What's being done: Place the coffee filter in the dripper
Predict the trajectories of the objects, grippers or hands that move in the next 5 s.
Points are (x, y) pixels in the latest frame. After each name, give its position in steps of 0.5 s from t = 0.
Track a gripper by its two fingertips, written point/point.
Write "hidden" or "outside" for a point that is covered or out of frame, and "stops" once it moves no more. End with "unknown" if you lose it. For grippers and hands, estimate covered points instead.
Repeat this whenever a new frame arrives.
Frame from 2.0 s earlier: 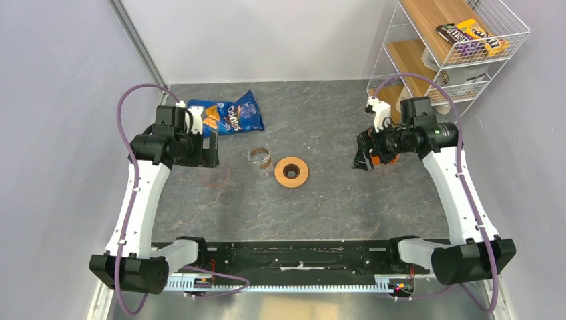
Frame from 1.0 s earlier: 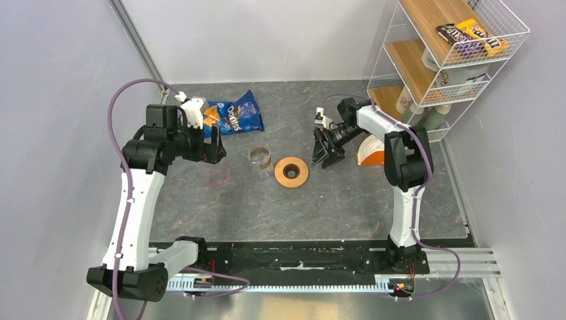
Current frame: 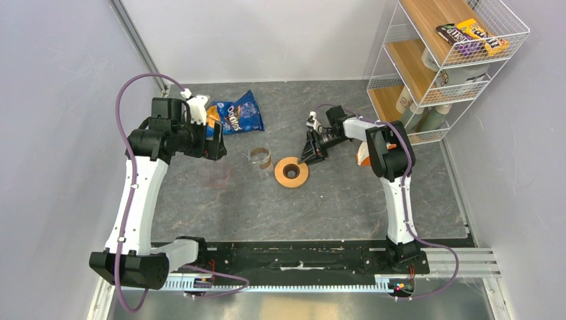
wooden ring dripper holder: (291, 172) (292, 167) (287, 141) (264, 138) (262, 137) (261, 142) (259, 147) stops
robot's left gripper: (201, 147)/(225, 151) (199, 147)/(224, 151) (214, 144)/(235, 149) (248, 151)/(255, 147) (248, 144)/(250, 143) (248, 150)/(250, 148) (246, 156)/(248, 153) (243, 157)/(246, 154) (239, 154)/(244, 148) stops
robot's right gripper: (299, 163)/(302, 165) (303, 162)/(303, 162) (301, 132)/(301, 132) (278, 129)/(278, 129) (275, 129)/(275, 129) (273, 134)/(273, 134) (271, 139)/(271, 139) (269, 141)/(270, 141) (268, 141)/(274, 144) (278, 139)/(284, 142) (276, 145)/(281, 147)

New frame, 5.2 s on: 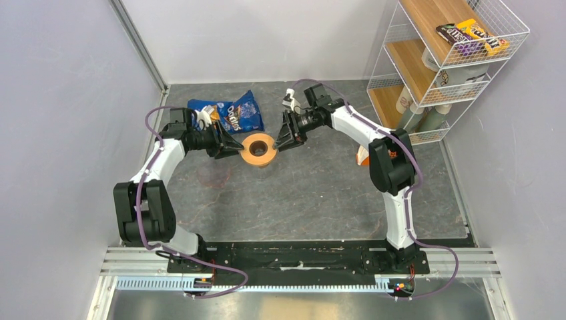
clear pink dripper cone: (215, 175) (215, 175) (215, 175) (215, 175) (215, 175) (215, 175) (215, 175) (207, 152) (230, 125) (250, 126) (257, 131)
robot's left gripper: (238, 152)/(243, 147) (239, 149)/(242, 146) (240, 149)/(242, 146) (234, 153)/(243, 144) (190, 151)/(205, 149) (191, 173)/(204, 172) (200, 176)/(203, 175) (196, 160)/(196, 160) (215, 122)/(215, 122) (239, 129)/(239, 129) (243, 133)/(243, 133)
robot's right gripper: (274, 148)/(279, 150) (274, 146)/(277, 148) (273, 147)/(275, 148) (269, 144)/(278, 148) (297, 129)/(309, 130) (301, 139)/(314, 137) (302, 140)/(315, 139) (300, 131)/(313, 129) (299, 125)/(314, 120) (304, 125)/(319, 115) (305, 125)/(321, 115)

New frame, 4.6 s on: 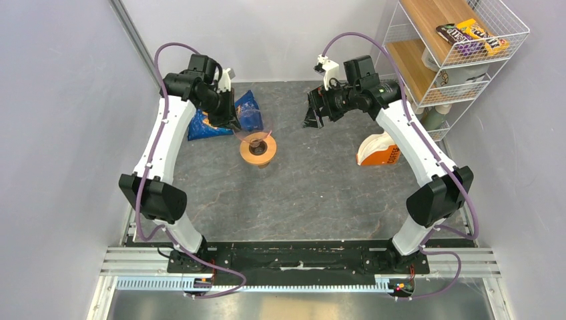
clear pink dripper cone: (253, 126) (257, 131) (260, 134) stops
robot's left gripper: (240, 128)/(240, 128) (243, 134)/(243, 134) (247, 135)/(247, 135) (246, 133)/(246, 133) (238, 136)/(253, 133) (232, 130)/(241, 127) (238, 133)/(244, 131) stops
robot's right gripper: (304, 125)/(320, 115) (305, 125)/(321, 115) (304, 126)/(320, 116) (304, 127)/(319, 117) (303, 128)/(319, 118) (289, 124)/(299, 122) (279, 128)/(285, 129) (276, 131)/(281, 132) (275, 131)/(277, 132) stops

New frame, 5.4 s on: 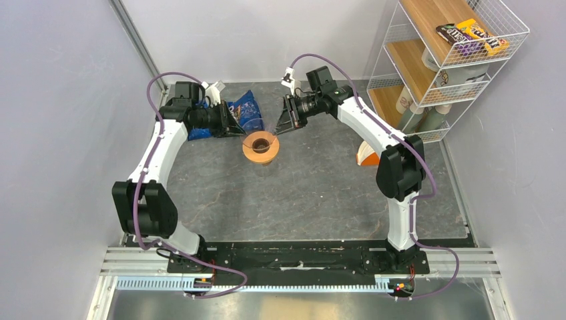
wooden ring dripper holder: (261, 147) (261, 147) (261, 147) (261, 147) (261, 147) (261, 147) (262, 147) (269, 150) (280, 154) stops
small glass carafe: (262, 158) (262, 158) (262, 158) (262, 158) (262, 158) (262, 158) (263, 158) (270, 161) (281, 164) stops
clear pink dripper cone: (260, 136) (260, 136) (260, 136) (260, 136) (260, 136) (260, 136) (261, 136) (268, 139) (280, 143) stops
robot's left gripper: (244, 134)/(245, 134) (245, 136)/(248, 135) (242, 126)/(251, 123) (198, 121)/(213, 117) (223, 150)/(224, 149) (247, 153)/(248, 151) (249, 160)/(251, 157) (259, 164)/(261, 161) (265, 170)/(269, 163) (235, 155)/(242, 148) (235, 139)/(242, 135)
robot's right gripper: (274, 134)/(276, 134) (274, 135)/(277, 135) (273, 134)/(281, 133) (283, 119)/(294, 118) (303, 113)/(315, 113) (313, 118)/(326, 119) (315, 119)/(328, 119) (317, 121)/(331, 121) (323, 124)/(337, 122) (365, 136)/(373, 128) (385, 151)/(388, 143)

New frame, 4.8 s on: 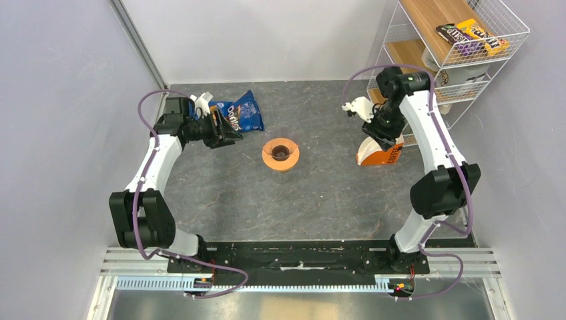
white paper coffee filter: (378, 146) (378, 146) (378, 146) (378, 146) (378, 146) (380, 143) (381, 138) (358, 122) (317, 116) (302, 132) (298, 146)
robot's left gripper: (235, 141)/(242, 137) (235, 140)/(242, 136) (234, 141)/(242, 136) (233, 141)/(241, 137) (232, 142)/(240, 137) (230, 141)/(238, 136) (229, 138)/(237, 134) (217, 100)/(231, 99) (274, 99)/(285, 122) (290, 121)/(294, 135) (287, 151)/(287, 151)
robot's right gripper: (385, 150)/(388, 142) (383, 152)/(385, 143) (383, 150)/(385, 142) (385, 151)/(386, 148) (386, 149)/(386, 149) (388, 141)/(388, 141) (391, 134)/(391, 134) (382, 109)/(382, 109) (330, 115)/(330, 115) (312, 126)/(312, 126) (312, 141)/(314, 130)

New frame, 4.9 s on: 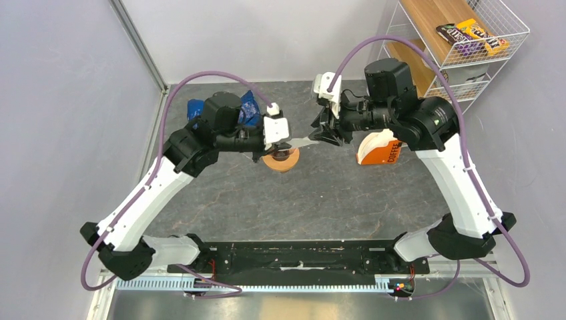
white paper coffee filter: (299, 142) (295, 155) (300, 158) (301, 159) (301, 160) stops
robot's left gripper: (291, 145)/(291, 145) (291, 157)/(291, 157) (293, 160)/(293, 160) stops
robot's right gripper: (310, 136)/(311, 126) (312, 153)/(313, 141) (308, 152)/(308, 148) (309, 154)/(309, 153) (308, 155)/(308, 155) (308, 157)/(308, 156) (308, 161)/(308, 157) (309, 161)/(309, 158) (308, 158)/(308, 158) stops

